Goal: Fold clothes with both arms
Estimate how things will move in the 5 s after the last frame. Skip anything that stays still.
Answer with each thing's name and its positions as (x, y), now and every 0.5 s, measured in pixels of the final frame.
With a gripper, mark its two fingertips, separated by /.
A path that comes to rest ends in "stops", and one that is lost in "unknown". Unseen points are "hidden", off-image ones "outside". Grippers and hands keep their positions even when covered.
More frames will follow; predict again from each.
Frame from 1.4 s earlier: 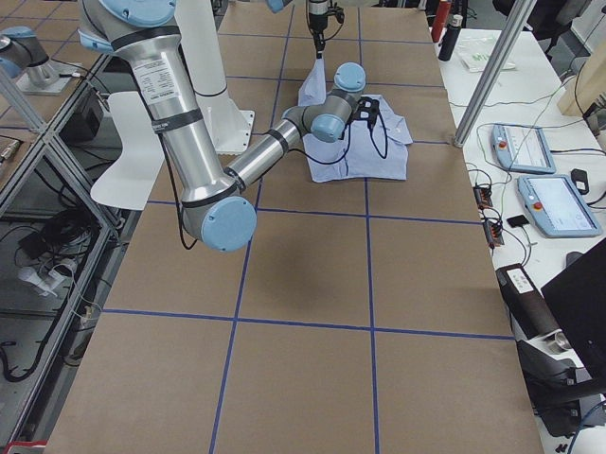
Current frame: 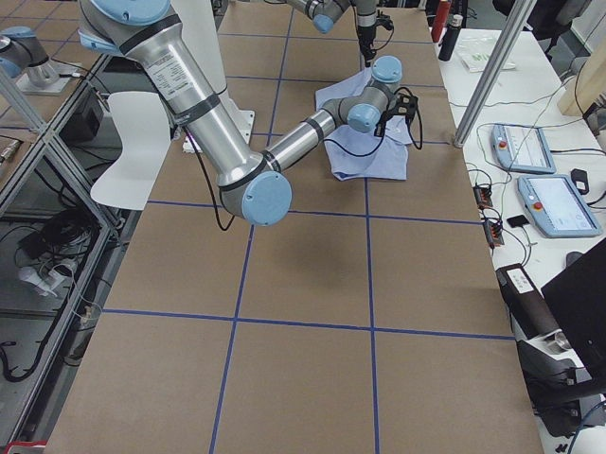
robot's left gripper: (367, 68)/(367, 68) (373, 72)/(373, 72) (374, 75)/(374, 75) (372, 79)/(372, 79) (372, 80)/(372, 80) (372, 80)/(373, 81) (370, 74)/(377, 82) (370, 67)/(378, 75) stops
robot's right gripper: (380, 134)/(380, 134) (388, 142)/(388, 142) (390, 150)/(390, 150) (393, 155)/(392, 155) (396, 155)/(396, 155) (398, 155)/(398, 156) (399, 147)/(396, 164) (378, 149)/(373, 169) (351, 161)/(346, 180) (341, 164)/(336, 183) (338, 166)/(335, 178)

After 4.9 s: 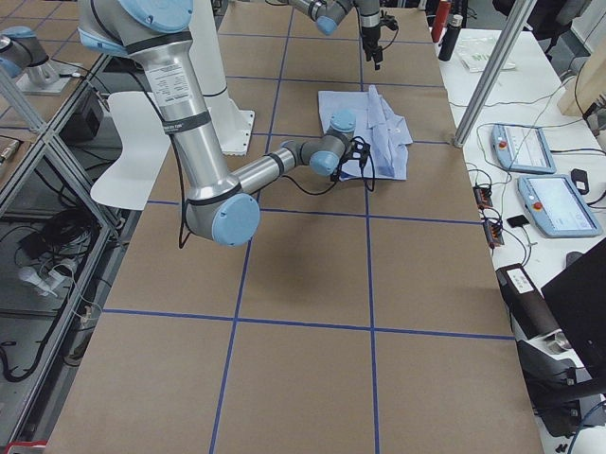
light blue striped shirt: (365, 135) (365, 135) (344, 145) (319, 156) (294, 166) (291, 168) stops
robot's left gripper: (368, 63)/(376, 71) (370, 61)/(378, 69) (370, 58)/(378, 66) (368, 56)/(376, 64) (365, 57)/(373, 65) (351, 67)/(358, 74) (317, 89)/(325, 95) (299, 106)/(307, 112) (300, 111)/(308, 117) (298, 111)/(306, 118) (296, 113)/(303, 120)
robot's right gripper: (339, 164)/(335, 181) (333, 168)/(333, 169) (317, 166)/(317, 167) (263, 168)/(263, 168) (227, 163)/(227, 163) (229, 159)/(225, 164) (284, 131)/(272, 150) (315, 114)/(303, 136) (320, 112)/(308, 133) stops

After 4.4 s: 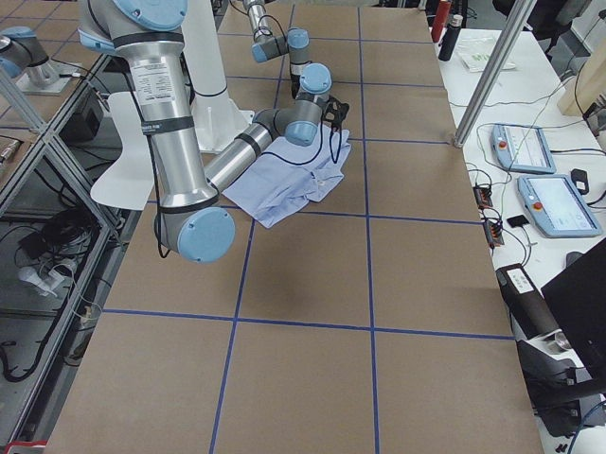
light blue striped shirt: (287, 170) (287, 170) (287, 170) (287, 170) (297, 165) (316, 155) (330, 148) (333, 148) (337, 148) stops
robot's left gripper: (299, 111)/(307, 118) (296, 113)/(303, 120) (298, 116)/(301, 120) (298, 117)/(300, 118) (312, 112)/(312, 112) (347, 101)/(347, 101) (378, 107)/(378, 107) (392, 112)/(392, 112) (394, 112)/(395, 112) (396, 111)/(397, 111) (390, 103)/(398, 105)
robot's right gripper: (320, 112)/(308, 133) (320, 112)/(308, 133) (320, 113)/(309, 134) (321, 113)/(309, 135) (325, 112)/(314, 134) (333, 112)/(325, 136) (337, 111)/(329, 135) (339, 110)/(331, 134) (339, 111)/(332, 135) (338, 111)/(331, 135) (333, 118)/(330, 140)

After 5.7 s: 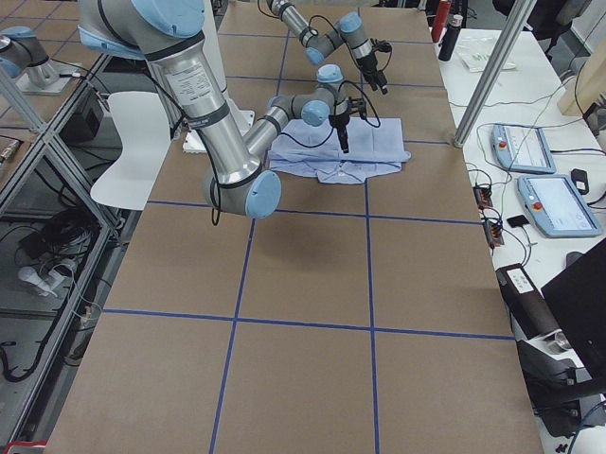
robot's right gripper: (344, 137)/(346, 153) (343, 144)/(347, 158) (339, 146)/(344, 159) (337, 150)/(342, 162) (339, 154)/(345, 166) (344, 163)/(350, 174) (342, 168)/(350, 179) (341, 170)/(349, 181) (329, 147)/(339, 158) (318, 148)/(328, 157) (318, 154)/(329, 162)

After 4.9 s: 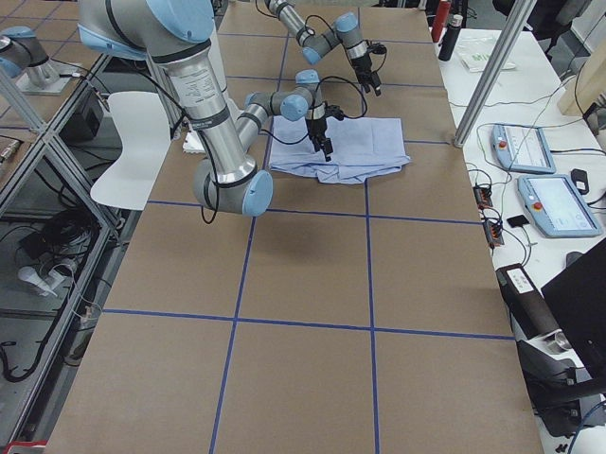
robot's left gripper: (369, 94)/(378, 96) (368, 94)/(378, 97) (368, 94)/(378, 96) (368, 94)/(377, 96) (366, 95)/(375, 98) (364, 93)/(373, 95) (339, 90)/(347, 90) (303, 107)/(311, 108) (282, 116)/(290, 119) (280, 118)/(286, 121) (283, 121)/(283, 121)
robot's right gripper: (318, 152)/(328, 161) (319, 157)/(329, 166) (322, 161)/(332, 169) (330, 168)/(342, 176) (337, 180)/(349, 187) (339, 172)/(351, 182) (328, 150)/(339, 163) (317, 135)/(324, 152) (315, 130)/(321, 148) stops

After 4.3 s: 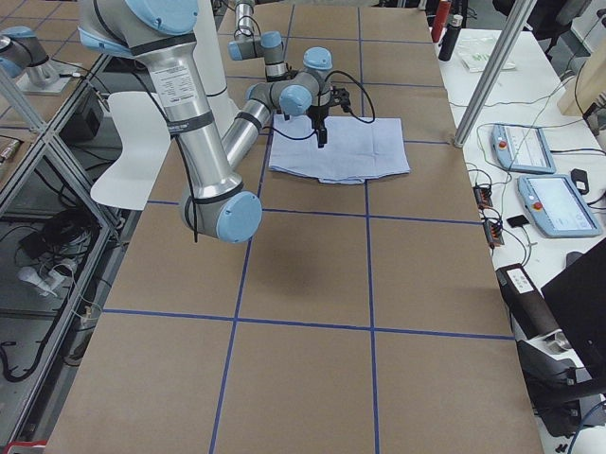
robot's left gripper: (280, 117)/(287, 121) (281, 120)/(285, 122) (282, 120)/(283, 120) (282, 115)/(282, 115) (281, 115)/(281, 115) (281, 113)/(281, 113) (279, 110)/(279, 110) stops
robot's right gripper: (315, 130)/(321, 147) (315, 130)/(320, 148) (310, 130)/(312, 148) (302, 128)/(298, 145) (293, 132)/(285, 147) (283, 139)/(272, 153) (281, 150)/(270, 162) (278, 153)/(266, 165) (274, 155)/(263, 167) stops

